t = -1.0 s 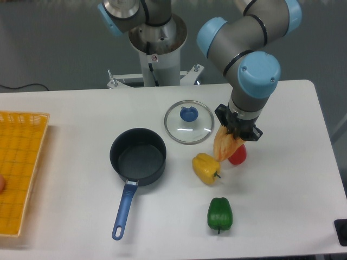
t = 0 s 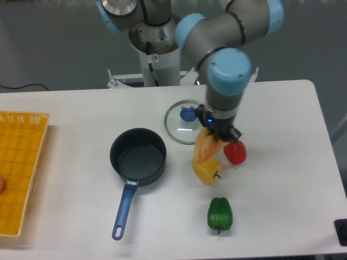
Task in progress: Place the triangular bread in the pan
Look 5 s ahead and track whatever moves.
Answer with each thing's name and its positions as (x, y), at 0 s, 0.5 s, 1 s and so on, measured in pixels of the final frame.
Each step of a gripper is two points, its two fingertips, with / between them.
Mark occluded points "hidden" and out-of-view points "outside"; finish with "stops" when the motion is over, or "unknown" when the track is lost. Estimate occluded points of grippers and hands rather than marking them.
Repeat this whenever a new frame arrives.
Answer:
triangular bread: (209, 145) (175, 153) (150, 159) (147, 156) (143, 153) (141, 153) (139, 154) (137, 155) (135, 155) (137, 158) (137, 158)
gripper: (216, 136)/(215, 135) (178, 147)/(177, 146) (152, 155)/(150, 154) (148, 145)/(147, 144) (147, 147)/(145, 146) (144, 150)/(143, 148) (141, 151)/(140, 149) (140, 152)/(138, 150) (147, 157)/(136, 145) (150, 161)/(133, 143) (156, 161)/(138, 144)

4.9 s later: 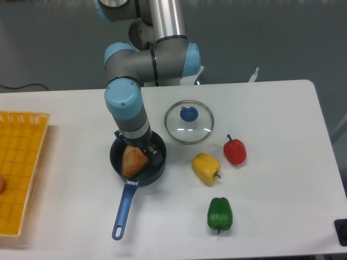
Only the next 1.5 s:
gripper: (153, 161)/(135, 144) (163, 159)/(142, 141) (185, 147)/(166, 125) (206, 139)/(188, 116)

